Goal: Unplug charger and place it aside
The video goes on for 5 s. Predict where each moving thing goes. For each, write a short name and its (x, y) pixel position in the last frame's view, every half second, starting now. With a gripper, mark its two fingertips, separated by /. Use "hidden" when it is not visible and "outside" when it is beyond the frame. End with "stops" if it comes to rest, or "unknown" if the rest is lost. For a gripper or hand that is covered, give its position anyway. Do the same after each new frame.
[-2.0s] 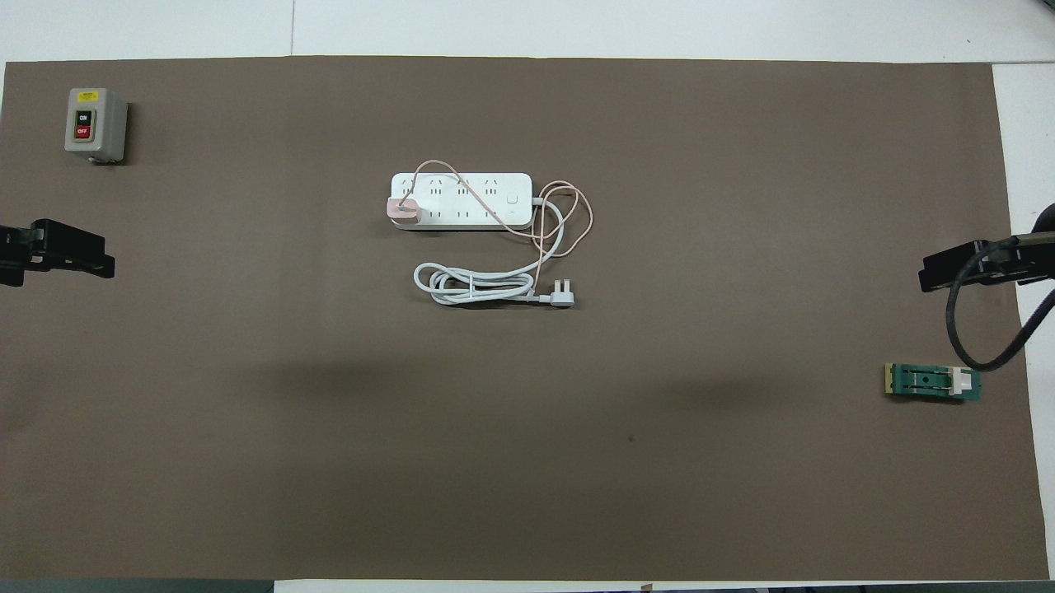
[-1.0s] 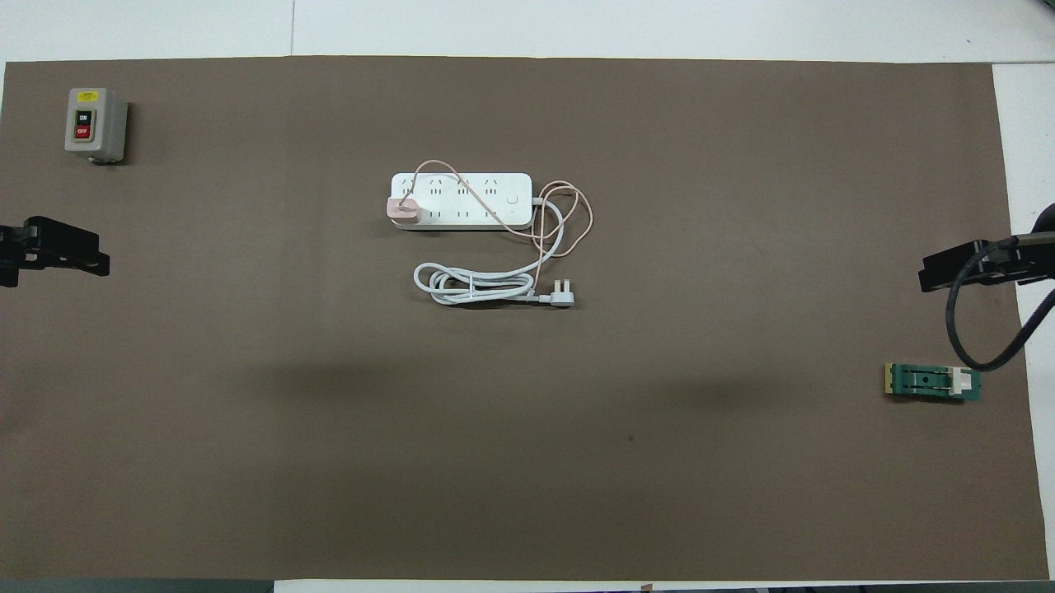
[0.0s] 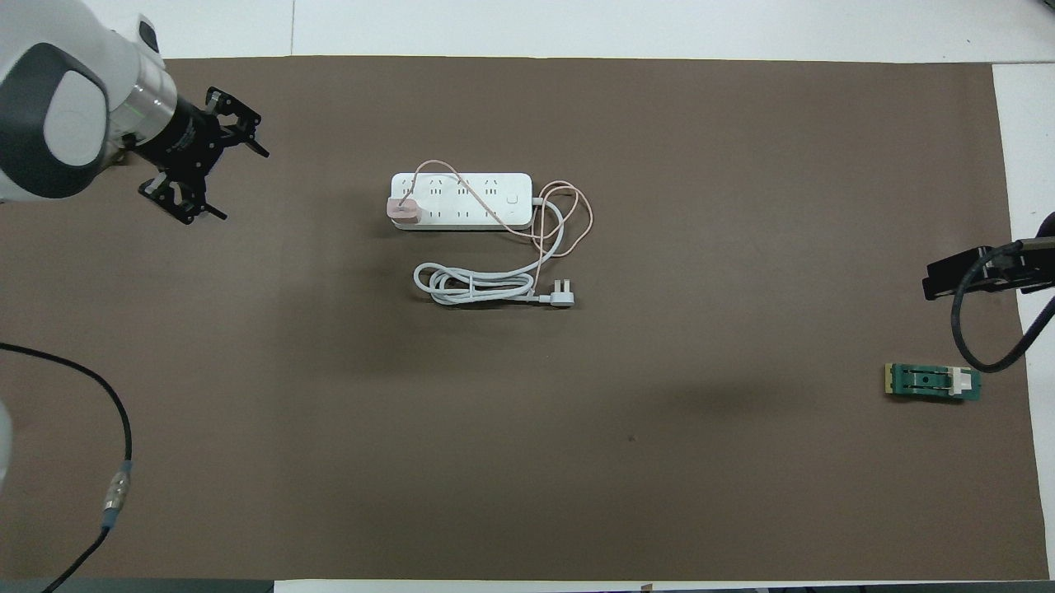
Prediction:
robot's left gripper: (264, 152)/(227, 210) (366, 133)/(356, 193) (390, 162)/(381, 218) (404, 189)/(395, 245) (405, 189)/(399, 245) (411, 187)/(407, 243) (409, 190)/(406, 246) (409, 190)/(406, 245) (409, 189)/(406, 245) (409, 190)/(406, 241) (409, 203)/(408, 221)
robot's right gripper: (1023, 282)/(933, 288) (959, 306)/(877, 304) (744, 322)/(679, 292) (590, 326)/(549, 273) (545, 290)/(521, 234) (533, 254)/(521, 198) (525, 242)/(515, 189) (523, 230)/(514, 176) stops

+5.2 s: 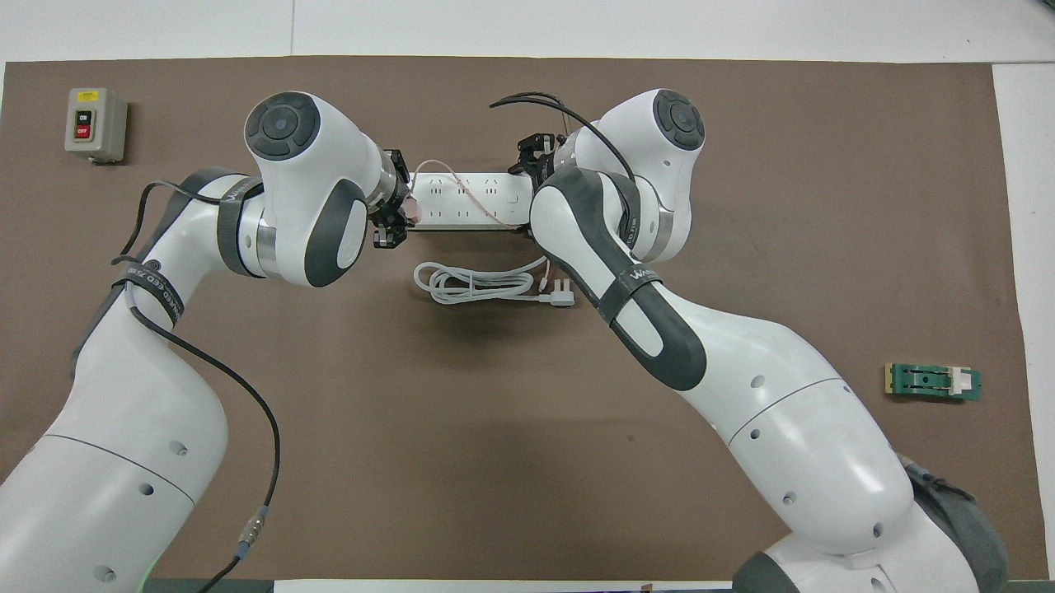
pink charger: (402, 209) (355, 204) (291, 196) (111, 224) (109, 259) (140, 284) (166, 300) (177, 322) (176, 331) stops
robot's left gripper: (409, 203)/(408, 221) (382, 185)/(381, 205) (228, 190)/(221, 211) (98, 219)/(85, 238) (139, 257)/(122, 272) (173, 284)/(156, 298) (180, 262)/(129, 301) (163, 249)/(99, 281) (142, 274)/(66, 294) (126, 287)/(46, 304) (123, 295)/(43, 307)
robot's right gripper: (523, 226)/(514, 174) (523, 225)/(514, 174) (522, 224)/(513, 173) (538, 220)/(527, 164) (599, 220)/(578, 156) (711, 230)/(670, 162) (848, 219)/(778, 170) (951, 203)/(863, 190) (1031, 226)/(937, 234) (1038, 274)/(947, 278) (1052, 271)/(958, 272)

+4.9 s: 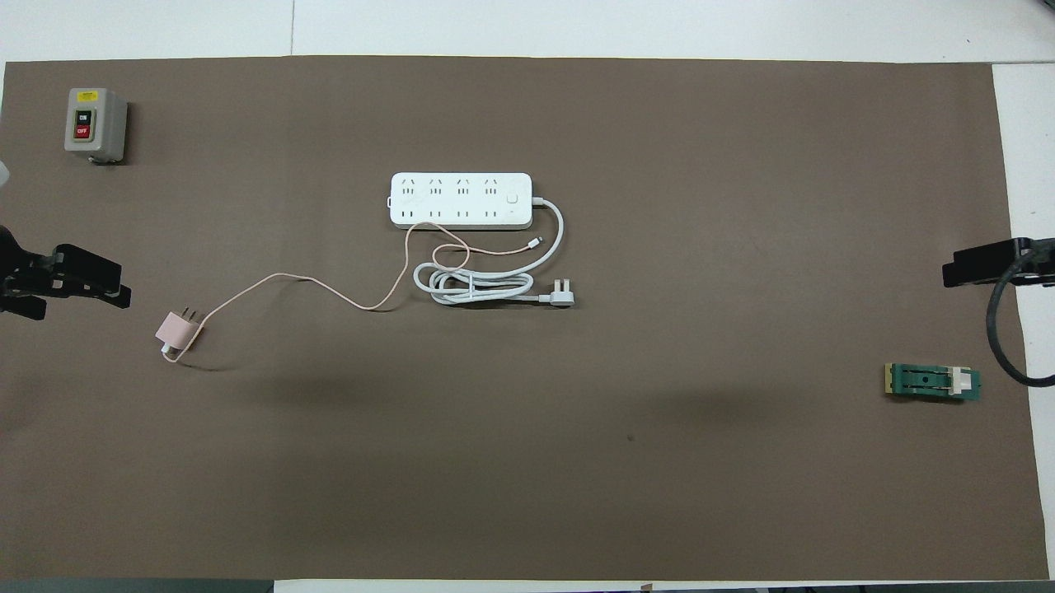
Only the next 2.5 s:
robot's left gripper: (121, 298)/(41, 310) (122, 282)/(42, 292) (118, 281)/(38, 288) stops
robot's right gripper: (1047, 273)/(954, 274) (1053, 272)/(960, 274) (1049, 292)/(956, 295) stops

